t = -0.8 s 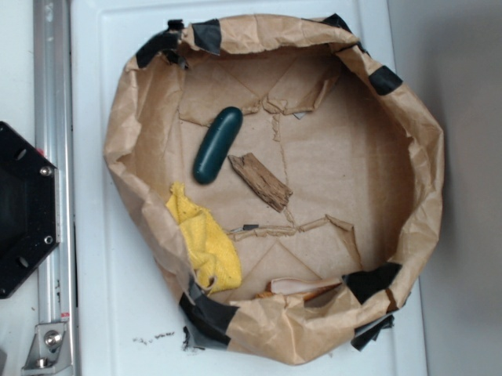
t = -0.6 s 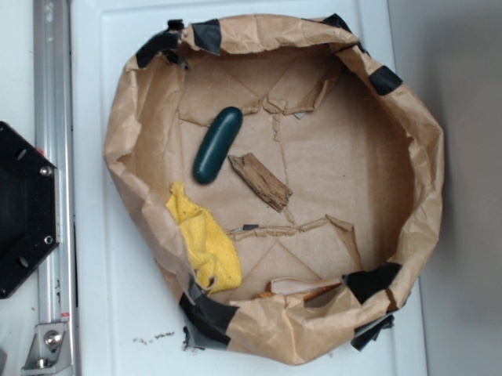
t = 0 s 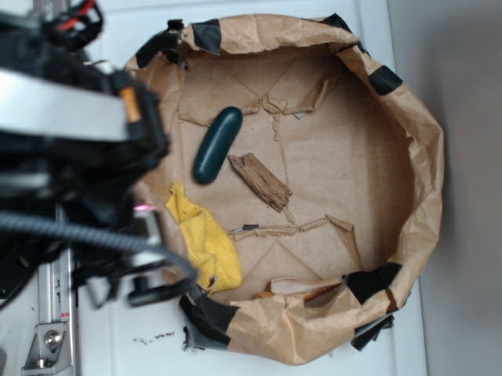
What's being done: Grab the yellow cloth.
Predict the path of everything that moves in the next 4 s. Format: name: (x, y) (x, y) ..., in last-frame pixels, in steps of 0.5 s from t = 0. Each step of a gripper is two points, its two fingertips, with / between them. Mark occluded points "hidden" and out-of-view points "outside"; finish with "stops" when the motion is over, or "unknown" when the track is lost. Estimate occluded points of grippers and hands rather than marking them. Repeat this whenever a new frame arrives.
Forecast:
yellow cloth: (206, 242) (206, 242) (206, 242) (206, 242) (191, 244) (196, 240) (198, 172) (187, 164) (175, 157)
black robot gripper: (106, 133)/(110, 208) (240, 136)/(256, 202) (227, 167)/(242, 231) (213, 199)/(229, 260) (204, 226)/(209, 243) (208, 219)/(213, 235) (220, 153)/(224, 168) (207, 147)/(211, 163) (193, 140)/(197, 157)

